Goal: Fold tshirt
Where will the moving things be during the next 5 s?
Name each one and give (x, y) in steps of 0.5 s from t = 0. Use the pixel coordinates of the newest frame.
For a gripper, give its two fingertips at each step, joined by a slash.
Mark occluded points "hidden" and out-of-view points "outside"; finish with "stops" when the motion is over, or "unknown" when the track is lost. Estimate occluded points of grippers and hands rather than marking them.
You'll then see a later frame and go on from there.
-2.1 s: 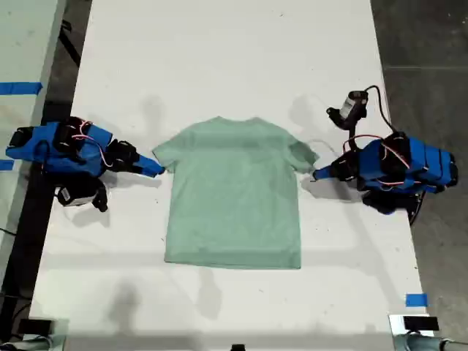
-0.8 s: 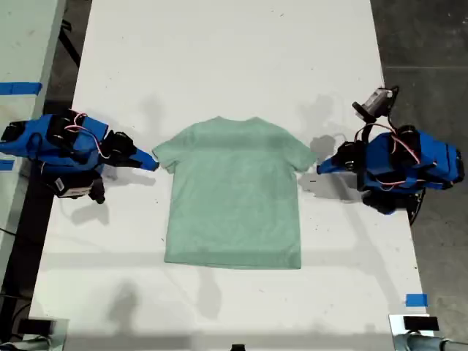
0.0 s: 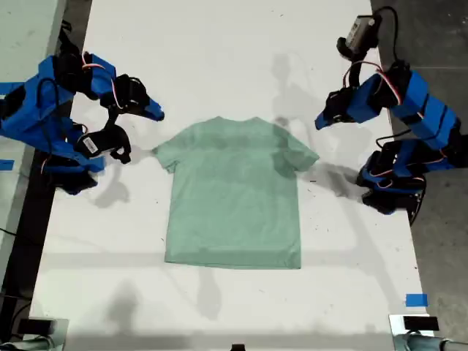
robot's left gripper: (161, 117)/(161, 117) (160, 109)/(165, 108) (161, 111)/(168, 109) (164, 112)/(170, 111) (164, 113)/(170, 112) (165, 115)/(170, 114) (166, 116)/(171, 116) (166, 118)/(171, 117) (167, 121)/(178, 120) (159, 131)/(183, 131) (160, 141)/(182, 142)
robot's right gripper: (318, 123)/(318, 123) (322, 129)/(301, 133) (328, 145)/(303, 149) (326, 153)/(302, 155) (318, 151)/(311, 152) (313, 146)/(312, 147) (272, 138)/(271, 139) (251, 151)/(248, 152) (256, 132)/(240, 137) (277, 132)/(262, 137) (284, 133)/(270, 138)

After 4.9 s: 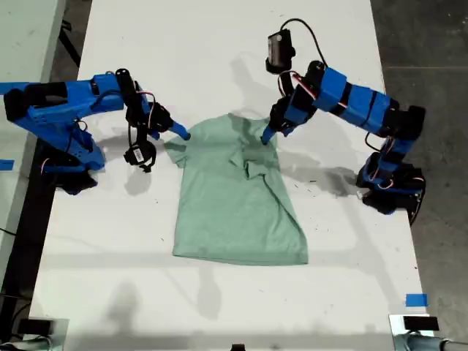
green t-shirt: (233, 193) (233, 193) (219, 184) (210, 177) (211, 178) (213, 178) (214, 178) (214, 178) (214, 178) (214, 178) (218, 178)
robot's left gripper: (160, 138)/(181, 139) (162, 148)/(180, 150) (160, 137)/(160, 137) (163, 117)/(163, 117) (203, 123)/(203, 123) (219, 128)/(227, 129) (216, 122)/(236, 125) (187, 170)/(206, 173) (174, 186)/(192, 188) stops
robot's right gripper: (283, 133)/(269, 138) (290, 132)/(276, 137) (293, 135)/(280, 140) (295, 136)/(282, 140) (296, 136)/(283, 140) (295, 136)/(282, 139) (293, 140)/(282, 144) (292, 173)/(276, 181) (284, 203)/(269, 212) (280, 210)/(265, 218) (276, 208)/(274, 209)

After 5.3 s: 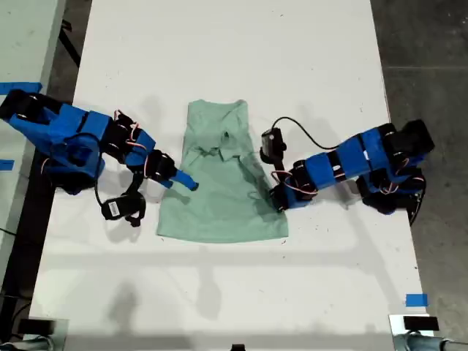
green t-shirt: (221, 178) (218, 178) (214, 177) (214, 177) (214, 177) (214, 177) (213, 177) (210, 177) (203, 177) (204, 179) (213, 182)
robot's left gripper: (174, 187)/(191, 189) (174, 187)/(191, 189) (174, 188)/(191, 190) (173, 189)/(191, 191) (160, 188)/(180, 190) (152, 189)/(172, 194) (162, 200)/(181, 205) (158, 196)/(175, 200) (161, 197)/(162, 197) (168, 196)/(169, 196) (201, 208)/(206, 209)
robot's right gripper: (279, 207)/(279, 208) (260, 207)/(260, 208) (244, 210)/(234, 214) (244, 178)/(229, 182) (256, 177)/(244, 182) (264, 177)/(253, 181) (264, 181)/(254, 185) (266, 184)/(255, 188) (267, 185)/(256, 189) (267, 188)/(257, 192) (268, 192)/(258, 196)

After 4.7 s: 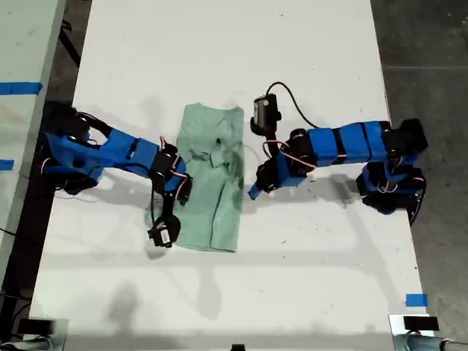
green t-shirt: (206, 181) (218, 182) (219, 182) (219, 182) (219, 182) (219, 182) (219, 182) (219, 182) (219, 182) (219, 181) (216, 190)
robot's left gripper: (181, 202)/(182, 202) (205, 211)/(224, 216) (206, 210)/(225, 213) (186, 203)/(205, 207) (171, 211)/(188, 210) (173, 223)/(190, 223) (181, 237)/(199, 241) (183, 231)/(201, 235) (194, 236)/(208, 242) (193, 236)/(194, 236) (187, 251)/(187, 251)
robot's right gripper: (266, 190)/(256, 193) (268, 192)/(258, 196) (267, 194)/(258, 197) (267, 194)/(258, 197) (269, 203)/(261, 207) (268, 220)/(250, 229) (265, 228)/(246, 239) (265, 227)/(246, 238) (263, 227)/(245, 237) (253, 231)/(252, 232) (249, 240)/(249, 241)

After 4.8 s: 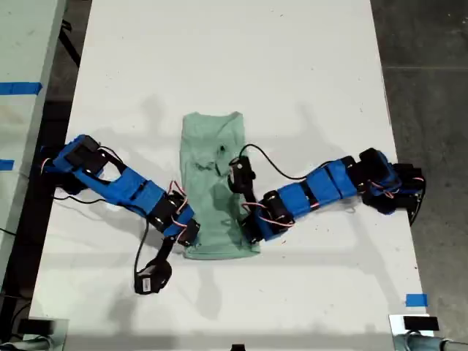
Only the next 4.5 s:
green t-shirt: (217, 186) (215, 194) (214, 176) (216, 166) (216, 163) (216, 160) stops
robot's left gripper: (190, 244)/(190, 244) (187, 253)/(188, 253) (194, 190)/(194, 190) (197, 149)/(198, 149) (189, 118)/(213, 116) (162, 107)/(184, 100) (155, 130)/(158, 128) (159, 163)/(159, 163) (159, 164)/(160, 162) (139, 207)/(141, 208)
robot's right gripper: (251, 237)/(250, 238) (248, 238)/(247, 238) (240, 195)/(239, 195) (237, 157)/(236, 157) (249, 130)/(231, 135) (302, 113)/(287, 115) (329, 143)/(319, 143) (321, 168)/(321, 168) stops

